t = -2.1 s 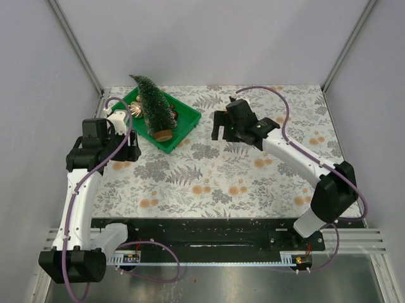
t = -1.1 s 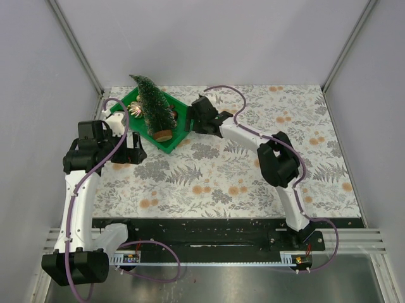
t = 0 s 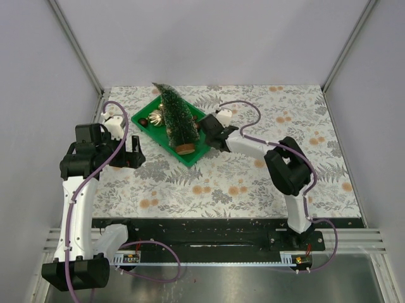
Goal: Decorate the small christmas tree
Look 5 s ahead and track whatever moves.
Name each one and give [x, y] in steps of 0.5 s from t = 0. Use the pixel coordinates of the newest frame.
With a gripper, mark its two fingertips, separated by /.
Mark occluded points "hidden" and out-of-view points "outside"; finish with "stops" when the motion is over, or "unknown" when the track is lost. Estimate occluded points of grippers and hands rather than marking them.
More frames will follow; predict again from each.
small frosted christmas tree: [178, 121] [205, 137] [207, 137] [207, 137] [207, 137] [207, 137] [214, 132] [217, 129] stops
green plastic tray: [178, 129] [204, 145] [204, 145] [204, 145] [204, 145] [204, 145] [212, 140] [214, 136] stops
large ribbed gold bauble: [156, 117] [183, 130] [183, 130] [183, 130] [183, 130] [183, 130] [186, 129] stops
robot's left gripper: [123, 155]/[144, 158] [122, 157]/[144, 160] [126, 157]/[147, 161] [143, 153]/[161, 164] [156, 157]/[173, 167] [158, 157]/[175, 167] [157, 153]/[175, 164] [154, 152]/[172, 163] [152, 152]/[171, 163] stops
robot's right gripper: [211, 140]/[218, 142] [234, 162]/[245, 167] [219, 128]/[237, 134] [206, 141]/[224, 142] [230, 141]/[248, 144] [244, 154]/[260, 157] [251, 142]/[265, 146] [250, 126]/[265, 132] [221, 106]/[239, 107] [214, 122]/[225, 120] [219, 126]/[220, 126]

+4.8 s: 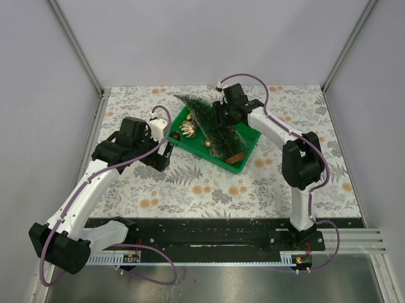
small frosted christmas tree: [217, 129] [219, 124] [210, 120] [200, 136] [192, 150] [186, 164] [184, 169] [184, 166] [185, 163] [191, 150] [197, 137]
brown ribbon with gold bells: hidden hidden hidden hidden hidden hidden [192, 192] [192, 189] [191, 186] [189, 177] [186, 169]
robot's left gripper: [150, 152]/[169, 163] [147, 151]/[167, 162] [144, 153]/[164, 164] [151, 147]/[170, 157] [173, 133]/[186, 145] [179, 141]/[179, 141] [172, 136]/[172, 136] [155, 154]/[169, 163] [137, 152]/[153, 157] [138, 153]/[156, 162] [156, 164]/[168, 179]
robot's right gripper: [215, 126]/[223, 124] [220, 122]/[220, 122] [214, 122]/[214, 122] [211, 139]/[211, 139] [195, 161]/[195, 161] [191, 167]/[192, 167] [198, 170]/[210, 163] [184, 170]/[202, 158] [171, 166]/[184, 153] [181, 153]/[181, 153] [198, 133]/[198, 133]

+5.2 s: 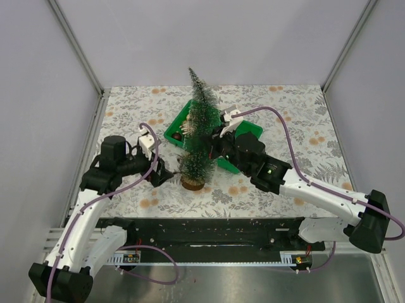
small frosted christmas tree: [199, 133] [199, 136] [200, 133] [197, 134] [213, 128] [236, 121] [249, 128] [243, 133] [234, 143] [226, 155] [231, 155]
brown ribbon with gold bells: [185, 165] [201, 170] [195, 172] [194, 172] [200, 168] [204, 158] [172, 140] [191, 119] [188, 116] [199, 126] [202, 129]
robot's left gripper: [160, 159]/[173, 174] [173, 157]/[183, 173] [187, 153]/[191, 168] [191, 156]/[191, 156] [183, 154]/[183, 154] [173, 131]/[173, 131] [173, 121]/[173, 121] [179, 95]/[179, 95] [186, 89]/[186, 89] [186, 95]/[198, 100] [194, 142]/[208, 154]
robot's right gripper: [200, 136]/[200, 136] [207, 134]/[207, 134] [206, 132]/[206, 132] [205, 132]/[205, 132] [224, 127]/[224, 127] [242, 127]/[242, 127] [261, 128]/[261, 128] [254, 132]/[254, 132] [244, 141]/[244, 141] [234, 153]/[234, 153] [244, 152]/[244, 152]

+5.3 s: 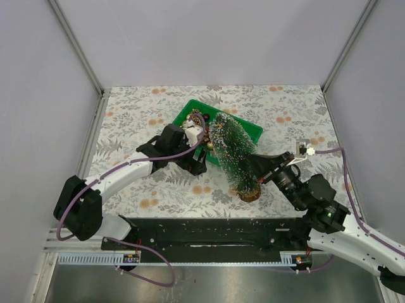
small frosted christmas tree: [235, 155] [242, 156] [249, 158] [250, 157] [251, 156] [252, 155] [246, 155] [234, 156] [222, 163] [234, 163] [227, 183]
brown ribbon with gold bells: [204, 131] [206, 132] [207, 134] [202, 146] [196, 158] [190, 170] stops
wire light string with clear battery box: [218, 153] [218, 153] [218, 153] [218, 153] [218, 153] [218, 152] [188, 152] [132, 165] [127, 207] [151, 179] [144, 186]
robot's left gripper: [191, 160]/[206, 170] [201, 163]/[212, 167] [207, 162]/[207, 162] [207, 94]/[207, 94] [196, 72]/[196, 72] [193, 60]/[193, 60] outside outside [63, 59]/[63, 59] [80, 65]/[80, 65] [81, 64]/[81, 64]
robot's right gripper: [245, 153]/[245, 153] [256, 154]/[256, 154] [259, 155]/[259, 155] [260, 154]/[260, 154] [262, 154]/[262, 154] [263, 153]/[263, 153] [262, 152]/[262, 152] [248, 154]/[248, 154] [230, 162]/[230, 162] [240, 163]/[240, 163] [254, 167]/[259, 167]

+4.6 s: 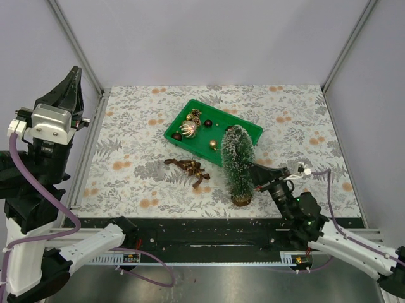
small frosted christmas tree: [238, 163] [217, 197] [199, 230] [204, 244] [206, 249] stops
green plastic tray: [213, 136] [213, 136] [213, 136] [213, 136] [213, 136] [213, 136] [213, 136] [215, 134] [221, 124] stops
brown ribbon with gold bells: [190, 170] [190, 170] [190, 170] [190, 170] [190, 170] [187, 170] [187, 170] [188, 167] [194, 156] [191, 158] [227, 129]
wire light string with clear battery box: [158, 170] [138, 194] [133, 201] [146, 182] [137, 193] [135, 198] [153, 176] [137, 192] [135, 201] [152, 178] [139, 189]
large ribbed gold bauble: [189, 129] [189, 129] [189, 129] [189, 129] [189, 129] [189, 129] [189, 129] [190, 127] [196, 121] stops
robot's right gripper: [247, 162]/[248, 162] [255, 168]/[259, 168] [226, 151]/[242, 149] [191, 169]/[203, 163] [192, 176]/[198, 172] [195, 158]/[195, 158] [187, 163]/[199, 156] [187, 170]/[198, 164] [199, 157]/[210, 154] [199, 162]/[200, 161] [230, 128]/[230, 128]

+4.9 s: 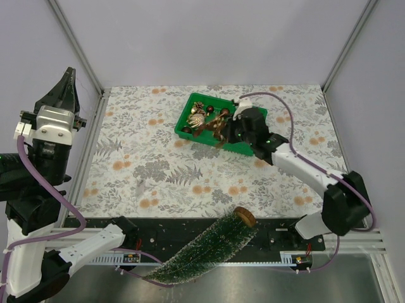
small frosted christmas tree: [206, 249] [206, 249] [206, 249] [206, 249] [206, 249] [206, 249] [198, 235] [192, 202] [194, 171] [194, 154] [195, 150]
brown ribbon with gold bells: [216, 127] [277, 141] [272, 157] stops
robot's left gripper: [75, 66]/[75, 66] [74, 67]/[74, 67] [75, 68]/[76, 68] [76, 67]/[76, 68] [77, 67]/[78, 67] [78, 67]/[78, 67] [78, 67]/[78, 67] [79, 68]/[80, 68] [74, 71]/[75, 71] [79, 73]/[80, 74] [79, 73]/[79, 73]
robot's right gripper: [223, 132]/[223, 132] [280, 142]/[280, 142] [267, 150]/[284, 157] [225, 175]/[235, 169] [207, 235]/[206, 218] [202, 252]/[200, 235] [202, 239]/[202, 239] [194, 185]/[194, 185] [193, 158]/[193, 158] [205, 154]/[205, 154] [204, 148]/[204, 148]

